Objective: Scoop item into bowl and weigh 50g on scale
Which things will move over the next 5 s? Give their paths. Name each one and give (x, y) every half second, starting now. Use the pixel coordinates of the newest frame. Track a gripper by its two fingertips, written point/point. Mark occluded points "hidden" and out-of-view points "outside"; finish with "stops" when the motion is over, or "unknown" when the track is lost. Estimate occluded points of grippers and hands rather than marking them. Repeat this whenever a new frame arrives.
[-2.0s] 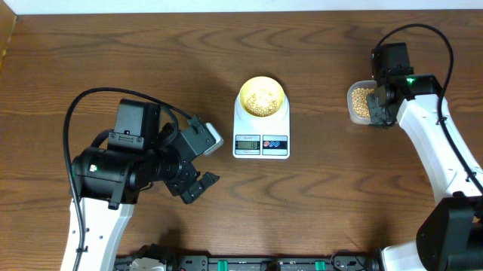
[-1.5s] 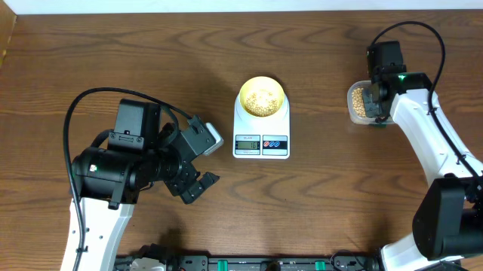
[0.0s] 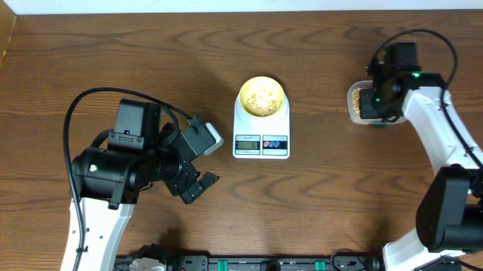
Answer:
yellow scoop: hidden hidden (383, 104) (382, 99) (380, 95) (363, 90) (322, 85) (289, 84) (276, 84) stops
robot's right gripper: (369, 109)/(369, 109) (381, 109)/(381, 109) (393, 108)/(393, 108) (406, 104)/(406, 104) (405, 99)/(405, 99) (375, 95)/(375, 95) (334, 86)/(334, 86) (301, 84)/(301, 84) (286, 90)/(286, 90) (285, 87)/(285, 87) (282, 96)/(282, 96)

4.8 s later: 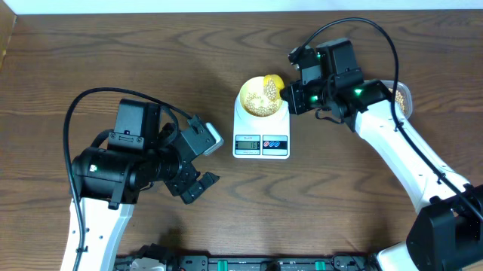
yellow scoop: (275, 87) (276, 86) (277, 86) (274, 87) (275, 85) (272, 86) (273, 82) (342, 68) hidden hidden hidden
robot's right gripper: (282, 94)/(282, 94) (282, 95)/(282, 95) (284, 94)/(284, 94) (281, 95)/(281, 95) (281, 95)/(281, 95) (279, 95)/(279, 95) (279, 94)/(279, 94) (350, 79)/(350, 79) (386, 91)/(386, 91) (383, 97)/(383, 97) (372, 104)/(372, 104)

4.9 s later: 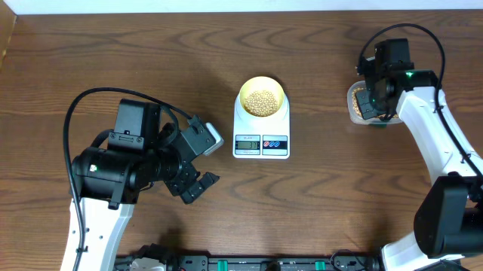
yellow scoop: hidden (377, 105) (384, 100) (367, 92) (312, 84) (278, 80) (276, 80) (278, 79) (293, 71) (309, 65) hidden
robot's right gripper: (373, 104)/(373, 104) (377, 109)/(377, 109) (395, 105)/(395, 105) (390, 96)/(390, 96) (324, 87)/(324, 87) (288, 85)/(288, 85) (286, 89)/(286, 89) (286, 89)/(286, 89) (287, 86)/(287, 86) (380, 83)/(380, 83) (402, 94)/(402, 94)

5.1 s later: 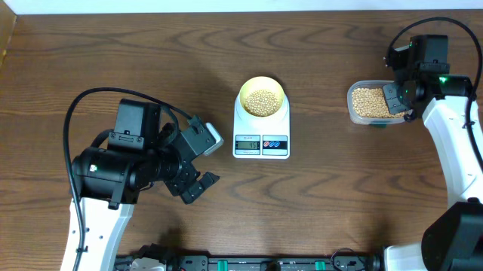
yellow scoop: hidden hidden hidden (372, 100) (378, 101) (363, 98) (327, 97) (291, 95) (274, 90) stops
robot's right gripper: (402, 94)/(402, 94) (401, 99)/(401, 99) (393, 103)/(393, 103) (373, 107)/(373, 107) (383, 106)/(383, 106) (402, 103)/(402, 103) (362, 95)/(362, 95) (300, 95)/(300, 95) (284, 92)/(284, 92) stops

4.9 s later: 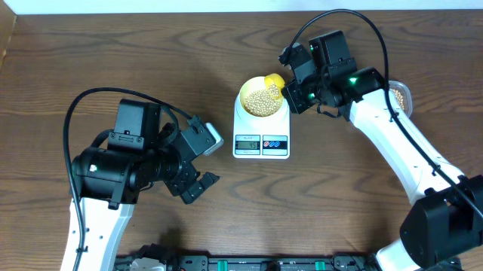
yellow scoop: (275, 87) (274, 87) (274, 87) (283, 82) (324, 80) (369, 83) hidden (343, 66) (313, 76) (267, 90) (267, 91)
robot's right gripper: (284, 92)/(284, 92) (283, 92)/(283, 92) (283, 92)/(283, 92) (290, 88)/(290, 88) (328, 72)/(328, 72) (390, 95)/(390, 95) (398, 94)/(398, 94) (374, 84)/(374, 84) (301, 82)/(301, 82) (276, 96)/(276, 96) (275, 99)/(275, 99)

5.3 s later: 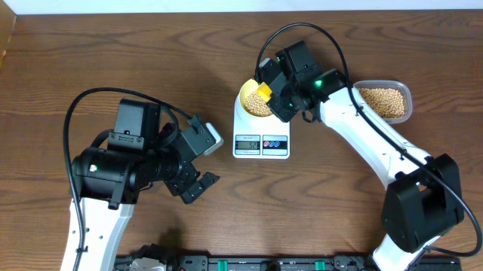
yellow scoop: (266, 93) (261, 96) (261, 95) (261, 93) (260, 94) (261, 96) (267, 94) (267, 91) (284, 79) (336, 88) (386, 103)
robot's right gripper: (275, 101)/(275, 101) (269, 104)/(269, 104) (274, 99)/(274, 99) (273, 100)/(273, 100) (268, 105)/(268, 105) (266, 106)/(266, 106) (279, 98)/(279, 98) (276, 97)/(276, 97) (293, 82)/(293, 82) (351, 92)/(351, 92) (393, 106)/(393, 106)

